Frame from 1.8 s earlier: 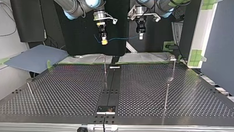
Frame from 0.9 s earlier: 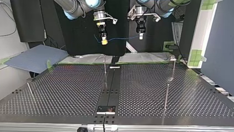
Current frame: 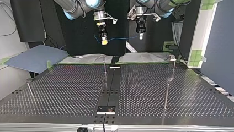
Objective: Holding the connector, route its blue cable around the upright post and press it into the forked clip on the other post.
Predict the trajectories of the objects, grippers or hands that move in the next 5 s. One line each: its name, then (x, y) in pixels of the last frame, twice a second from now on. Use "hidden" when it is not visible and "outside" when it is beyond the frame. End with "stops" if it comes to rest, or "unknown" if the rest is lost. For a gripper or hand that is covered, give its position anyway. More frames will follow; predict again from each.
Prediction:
blue cable: (120, 39) (120, 39) (120, 39) (120, 39) (120, 38) (120, 38) (120, 37) (120, 37) (120, 37) (121, 42) (122, 48)
robot's left gripper: (141, 38) (141, 38) (141, 38) (141, 38) (141, 38) (142, 36) (142, 35) (142, 35) (142, 35) (137, 43) (138, 51)
robot's right gripper: (104, 42) (104, 42) (104, 42) (104, 42) (104, 42) (104, 42) (104, 42) (104, 42) (104, 40) (103, 41) (100, 51)

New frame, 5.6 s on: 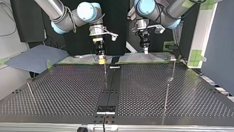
blue cable: (122, 55) (128, 61) (136, 68) (147, 77) (154, 87) (155, 95) (153, 94) (150, 92) (148, 90) (146, 88) (144, 85)
robot's left gripper: (146, 53) (156, 59) (169, 71) (193, 87) (205, 102) (206, 114) (193, 106) (182, 98) (178, 99) (174, 96) (171, 93)
robot's right gripper: (102, 61) (104, 67) (106, 72) (108, 79) (115, 84) (117, 91) (119, 90) (117, 86) (117, 81) (114, 75) (107, 71)

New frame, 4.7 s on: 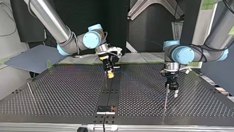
blue cable: (145, 86) (143, 85) (139, 83) (136, 80) (135, 74) (134, 69) (133, 69) (133, 69) (134, 67) (136, 67) (136, 66)
robot's right gripper: (111, 74) (104, 70) (95, 65) (91, 58) (89, 48) (89, 39) (85, 43) (86, 45) (88, 40) (91, 39) (89, 37)

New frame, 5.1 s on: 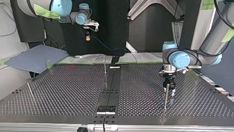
robot's left gripper: (170, 93) (169, 92) (170, 92) (170, 92) (171, 91) (171, 91) (169, 90) (170, 87) (174, 78) (181, 80) (195, 89)
robot's right gripper: (88, 37) (86, 43) (86, 49) (84, 52) (85, 52) (86, 47) stops

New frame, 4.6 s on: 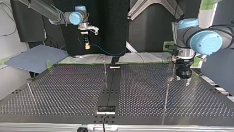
robot's left gripper: (184, 82) (197, 90) (191, 96) (186, 96) (180, 84) (178, 82) (180, 82) (183, 81) (175, 83) (164, 76) (149, 66)

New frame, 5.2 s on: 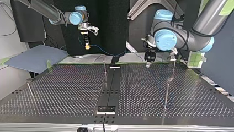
robot's left gripper: (148, 63) (152, 73) (158, 82) (160, 87) (156, 87) (161, 89) (161, 93) (159, 90) (155, 84) (153, 77) (153, 76)

